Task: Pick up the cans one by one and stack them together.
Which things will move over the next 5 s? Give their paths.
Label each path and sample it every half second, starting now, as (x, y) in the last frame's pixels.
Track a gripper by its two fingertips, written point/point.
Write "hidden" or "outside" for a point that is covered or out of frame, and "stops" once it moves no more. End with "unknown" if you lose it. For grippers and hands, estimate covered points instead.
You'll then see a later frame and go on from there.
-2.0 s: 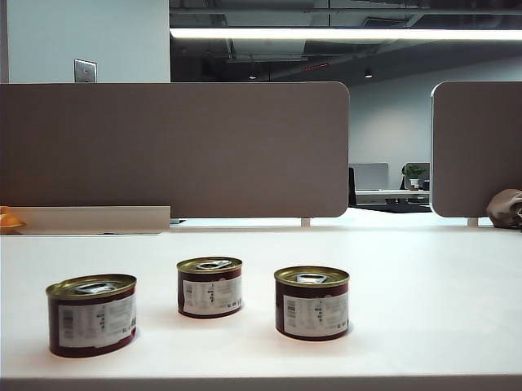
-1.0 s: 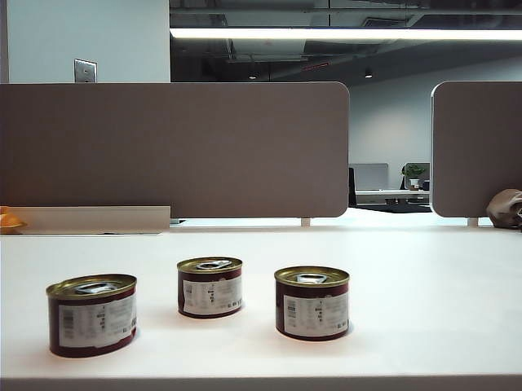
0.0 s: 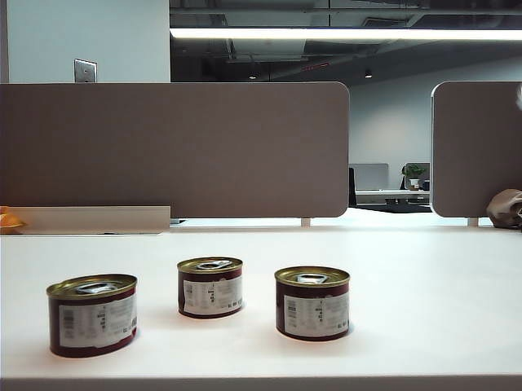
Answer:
dark red can with white label: (312, 303) (312, 303) (312, 303) (312, 303) (312, 303) (312, 303) (312, 303) (314, 301) (321, 296) (265, 230) (222, 222)
robot's right gripper: outside outside outside outside/(413, 1) (324, 190)/(348, 202) (302, 251)/(344, 250) (281, 299)/(330, 290) (282, 312)/(320, 303) (292, 303)/(322, 294) (245, 203)/(277, 205) (178, 230)/(215, 229)

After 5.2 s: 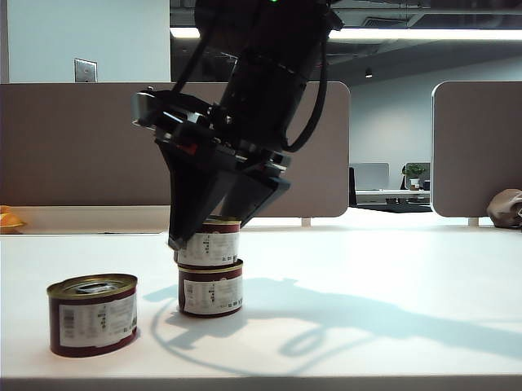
dark red can with white label: (207, 243) (217, 244) (218, 244) (223, 242) (229, 241) (227, 242) (227, 242) (227, 242) (227, 242) (224, 242) (222, 243)
dark red can with white label: (210, 288) (217, 286) (218, 287) (223, 285) (229, 283) (227, 283) (227, 283) (227, 283) (227, 283) (224, 284) (223, 285)
dark red can with white label: (92, 315) (92, 315) (92, 315) (92, 315) (94, 309) (123, 252) (179, 180) (223, 173) (222, 190) (221, 197) (220, 199)
robot's right gripper: (174, 243)/(211, 240) (189, 251)/(235, 242) (107, 175)/(177, 178) (50, 275)/(136, 256) (63, 329)/(116, 309) (54, 239)/(105, 232) (177, 164)/(210, 163) (209, 176)/(241, 176) (207, 190)/(240, 192) (206, 203)/(240, 204) (195, 197)/(254, 200)

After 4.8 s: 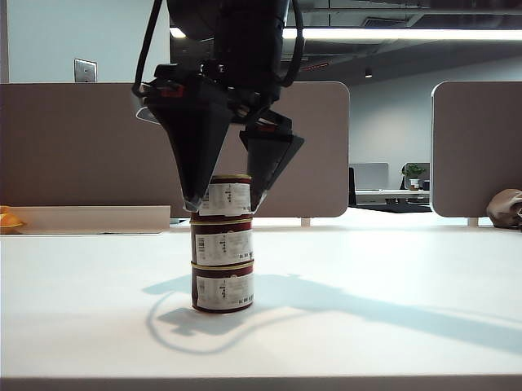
robot's right gripper: (192, 208)/(250, 209) (205, 120)/(263, 134) outside outside outside outside (464, 103)/(465, 104) (488, 241)/(489, 241) (520, 280)/(520, 279) stops

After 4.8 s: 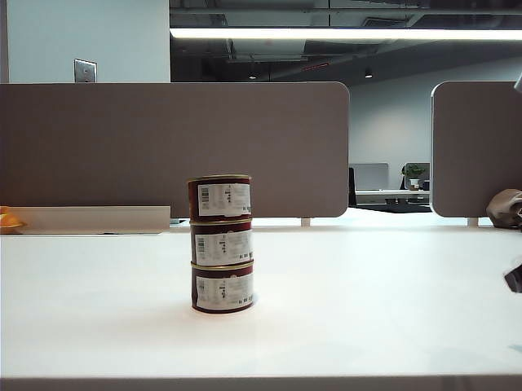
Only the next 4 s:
robot's right gripper: outside (520, 239)/outside outside outside outside outside outside stops

